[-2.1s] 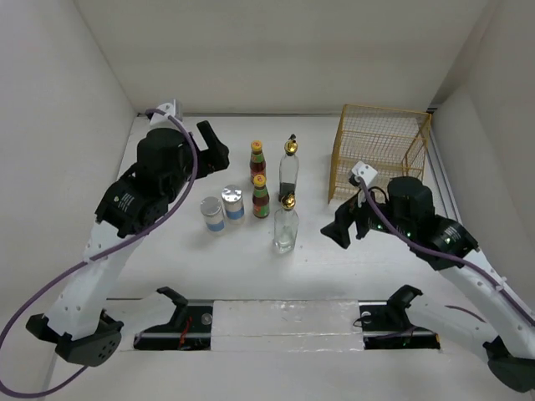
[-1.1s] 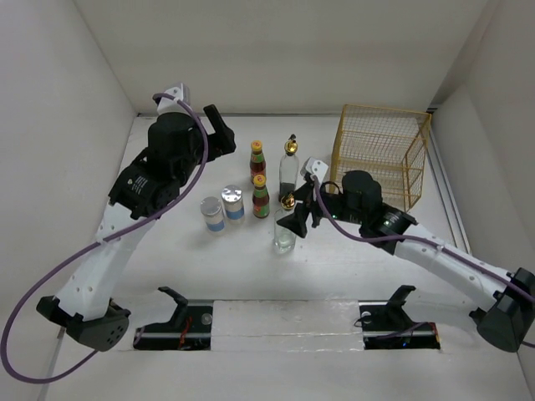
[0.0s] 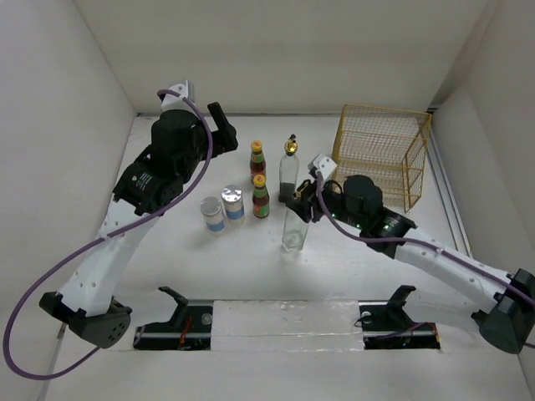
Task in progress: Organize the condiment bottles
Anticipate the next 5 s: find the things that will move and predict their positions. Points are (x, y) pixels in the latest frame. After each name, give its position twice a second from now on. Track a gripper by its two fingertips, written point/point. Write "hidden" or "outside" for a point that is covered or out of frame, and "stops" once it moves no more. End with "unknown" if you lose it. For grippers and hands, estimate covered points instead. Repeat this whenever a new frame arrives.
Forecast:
empty clear glass bottle with gold pourer: (295, 224) (321, 160) (362, 104) (375, 96) (368, 101) (363, 118) (361, 132) (360, 141) stops
robot's left gripper: (202, 136)/(234, 129) (211, 130)/(242, 124) (226, 137)/(254, 132) (233, 137)/(260, 132) (235, 138)/(262, 133) (234, 147)/(261, 142) (235, 150)/(261, 146) (235, 150)/(261, 146) (222, 122)/(230, 120) (223, 125)/(238, 122) (226, 127)/(241, 123)
robot's right gripper: (285, 202)/(292, 194) (326, 102)/(338, 96) (366, 59)/(379, 57) (381, 48)/(394, 48) (388, 54)/(400, 58) (378, 74)/(389, 79) (376, 102)/(385, 107) (371, 104)/(390, 114) (366, 98)/(369, 98) (280, 178)/(300, 160) (277, 159)/(293, 149)

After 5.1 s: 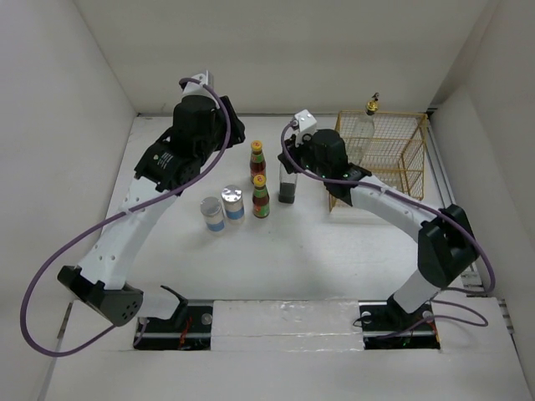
glass bottle with dark liquid: (288, 173) (322, 162) (387, 137) (412, 120) (418, 111) (405, 130) (400, 134) (396, 138) stops
robot's left gripper: (227, 129)/(242, 125) (231, 134)/(246, 130) (234, 135)/(250, 132) (238, 140)/(253, 137) (238, 140)/(254, 137) (239, 140)/(255, 137) (239, 140)/(255, 137) (236, 140)/(254, 136) (225, 117)/(246, 111) stops
robot's right gripper: (278, 157)/(289, 150) (296, 138)/(307, 133) (394, 88)/(408, 88) (436, 65)/(450, 69) (446, 62)/(457, 68) (428, 93)/(438, 99) (413, 112)/(423, 118) (409, 104)/(428, 115) (388, 96)/(389, 96) (254, 203)/(272, 184) (249, 191)/(263, 178)

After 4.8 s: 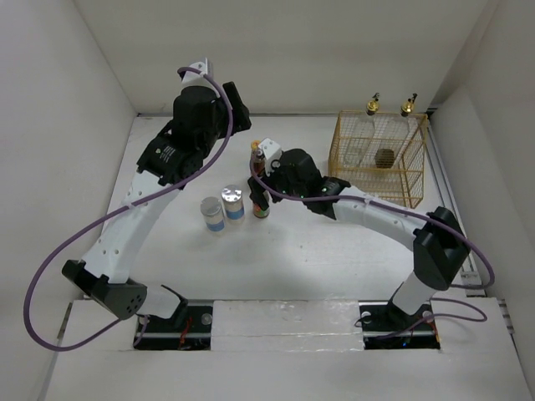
red sauce bottle with yellow cap: (261, 198) (261, 198) (332, 138) (372, 140) (366, 159) (362, 164) stops
red sauce bottle with yellow cap: (257, 165) (257, 165) (257, 165) (257, 165) (257, 165) (257, 165) (257, 165) (257, 165) (257, 164) (341, 118) (404, 139)
robot's left gripper: (221, 116)/(246, 110) (222, 119)/(248, 114) (231, 118)/(256, 114) (239, 121)/(263, 117) (240, 120)/(264, 116) (241, 124)/(264, 120) (241, 123)/(245, 122) (202, 124)/(225, 117) (201, 130)/(225, 124) (226, 124)/(252, 120) (241, 118)/(266, 113)
robot's right gripper: (250, 196)/(268, 179) (253, 186)/(261, 179) (332, 118)/(344, 114) (374, 116)/(386, 115) (366, 138)/(377, 138) (358, 145)/(374, 145) (350, 122)/(350, 122) (253, 161)/(271, 148) (249, 149)/(257, 144) (349, 96)/(362, 93) (414, 110)/(427, 112)

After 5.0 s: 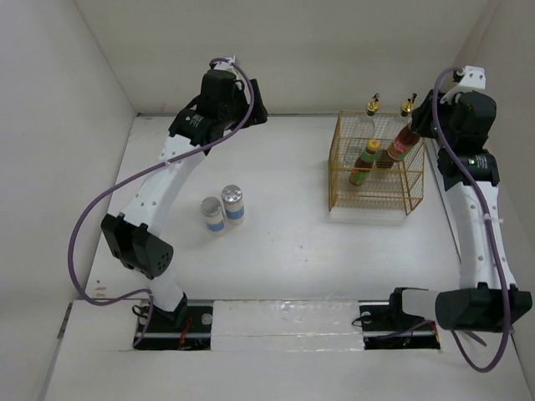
red sauce bottle with yellow cap: (406, 140) (406, 139) (395, 166) (389, 166) (389, 166) (389, 166) (389, 166) (389, 166) (389, 166) (389, 166) hidden
blue-label shaker with silver lid: (233, 204) (233, 204) (233, 204) (233, 204) (233, 204) (233, 204) (233, 204) (271, 162) (356, 155) (367, 176) (365, 185)
robot's left gripper: (241, 118)/(266, 113) (246, 121)/(271, 118) (244, 132)/(269, 128) (239, 127)/(266, 122) (232, 109)/(256, 105) (212, 96)/(241, 88) (208, 93)/(238, 85) (224, 115)/(252, 110) (254, 127)/(281, 125) (275, 138)/(303, 139) (274, 143)/(302, 144)
robot's right gripper: (414, 110)/(427, 112) (415, 111)/(427, 113) (399, 143)/(410, 145) (391, 141)/(411, 144) (366, 122)/(366, 122) (245, 209)/(260, 188) (224, 206)/(233, 191) (265, 159)/(280, 146) (355, 142)/(377, 137) (361, 163)/(381, 161) (356, 178)/(375, 177)

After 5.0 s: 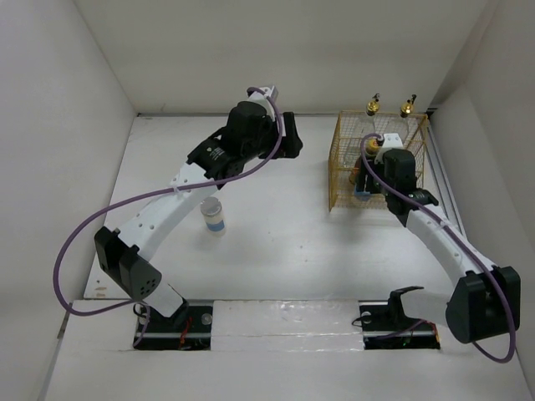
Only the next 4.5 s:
blue-label shaker with silver lid: (213, 216) (213, 216) (213, 216) (213, 216) (259, 178) (379, 143) (400, 169) (400, 179) (396, 184) (397, 185)
robot's left gripper: (274, 143)/(302, 144) (266, 132)/(295, 132) (218, 88)/(252, 81) (219, 94)/(253, 88) (225, 94)/(259, 89) (258, 109)/(295, 109) (260, 125)/(295, 125) (259, 133)/(294, 134) stops
robot's right gripper: (356, 178)/(375, 177) (351, 161)/(380, 159) (246, 210)/(262, 188) (206, 218)/(215, 201) (245, 188)/(257, 173) (391, 130)/(417, 129) (407, 157)/(429, 162) (398, 168)/(417, 173) (392, 174)/(414, 180) (412, 137)/(445, 146)

